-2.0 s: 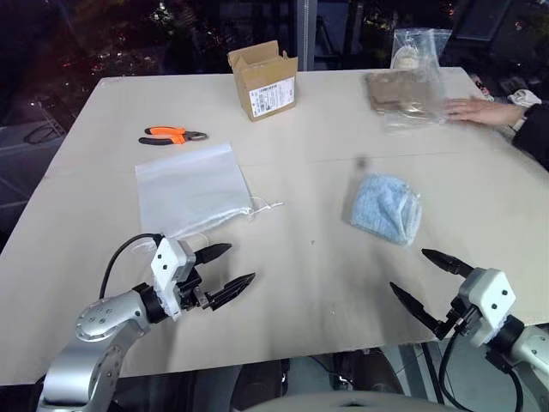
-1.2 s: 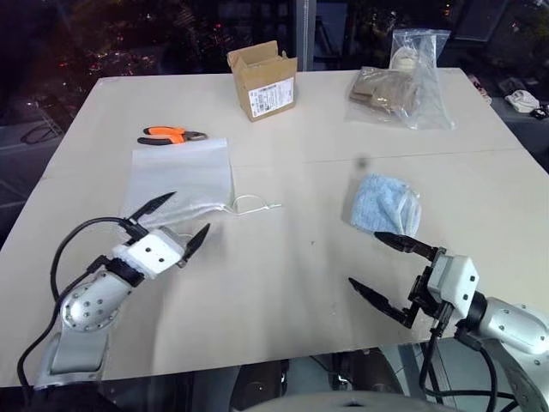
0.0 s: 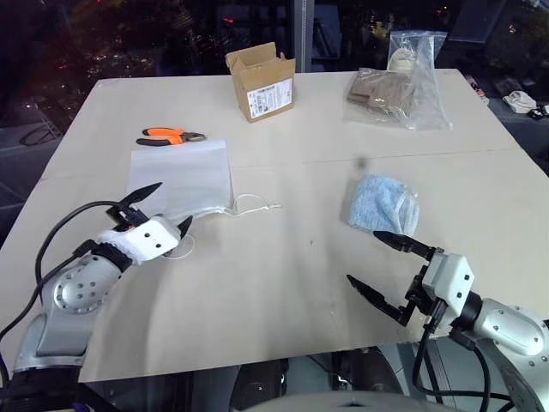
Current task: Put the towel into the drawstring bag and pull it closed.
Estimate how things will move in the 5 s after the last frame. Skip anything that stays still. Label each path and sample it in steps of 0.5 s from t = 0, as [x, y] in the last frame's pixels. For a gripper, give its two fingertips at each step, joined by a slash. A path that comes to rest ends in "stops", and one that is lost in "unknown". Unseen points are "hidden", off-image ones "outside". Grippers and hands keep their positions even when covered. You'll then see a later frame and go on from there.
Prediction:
white translucent drawstring bag: [179, 183] [179, 183] [233, 187] [268, 190] [279, 183] [305, 168] [299, 149] [307, 141] [309, 172] [286, 169] [272, 164]
light blue folded towel: [385, 208] [385, 208] [383, 208] [379, 207] [363, 208] [327, 205] [324, 194] [339, 196] [344, 219] [323, 217] [308, 213]
left gripper: [163, 182]/[193, 215] [168, 180]/[187, 210] [243, 189]/[244, 192] [295, 190]/[297, 194] [308, 183]/[309, 186] [325, 171]/[327, 174] [317, 176]/[318, 180] [339, 182]/[340, 186] [335, 206]/[335, 209] [328, 205]/[329, 209] [312, 200]/[313, 203]
right gripper: [372, 232]/[347, 275] [377, 227]/[348, 266] [413, 203]/[380, 221] [381, 209]/[375, 211] [366, 208]/[361, 211] [328, 204]/[324, 207] [323, 185]/[320, 188] [340, 187]/[338, 190] [345, 210]/[342, 213] [325, 210]/[322, 213] [311, 214]/[308, 216]

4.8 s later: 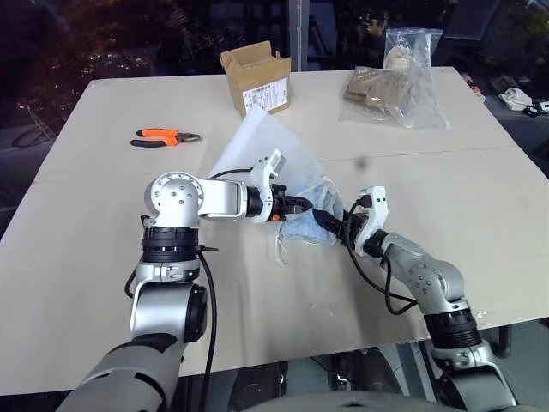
white translucent drawstring bag: [274, 168] [269, 157] [267, 123] [269, 142] [271, 161] [260, 160] [238, 173] [238, 173] [256, 163] [275, 154] [291, 158]
light blue folded towel: [312, 215] [303, 209] [295, 179] [297, 188] [299, 197] [284, 194] [274, 191] [274, 191] [274, 178] [275, 166] [289, 170]
clear plastic bag with brown contents: [381, 94] [381, 94] [381, 94] [381, 94] [381, 94] [381, 94] [375, 89] [375, 89] [370, 88] [365, 86] [378, 91]
left gripper: [311, 203]/[312, 206] [314, 196]/[315, 198] [311, 187]/[312, 191] [315, 193]/[315, 196] [318, 200]/[319, 202] [296, 187]/[296, 190] [288, 178]/[288, 180] [285, 179]/[285, 181] [271, 163]/[272, 166] [257, 148]/[258, 151] [240, 193]/[248, 200]
right gripper: [315, 209]/[312, 212] [306, 221]/[303, 223] [296, 193]/[293, 197] [306, 194]/[296, 205] [317, 195]/[299, 214] [333, 187]/[312, 210] [337, 180]/[316, 194] [310, 181]/[304, 185] [323, 168]/[319, 172] [337, 155]/[334, 159] [332, 160]/[328, 164]

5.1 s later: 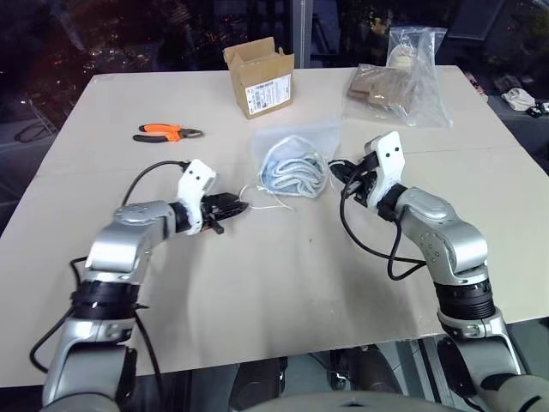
white translucent drawstring bag: [295, 159] [295, 159] [302, 139] [308, 119] [300, 92] [314, 120] [322, 147] [326, 127] [320, 140] [313, 179] [311, 194]
light blue folded towel: [293, 171] [293, 171] [297, 143] [301, 116] [296, 86] [308, 117] [317, 152] [323, 132] [318, 145] [312, 185] [310, 201]
left gripper: [240, 197]/[250, 204] [254, 175]/[256, 179] [220, 109]/[223, 113] [186, 44]/[189, 47] [150, 22]/[152, 26] [169, 37]/[172, 40] [157, 79]/[159, 82] [123, 77]/[126, 79] [138, 113]/[147, 123] [205, 194]/[222, 215] [234, 237]/[253, 264]
right gripper: [331, 161]/[328, 164] [335, 161]/[331, 164] [376, 99]/[372, 104] [418, 37]/[413, 44] [441, 32]/[436, 39] [447, 37]/[442, 44] [494, 99]/[492, 103] outside outside [428, 252]/[399, 280] [427, 270]/[401, 299]

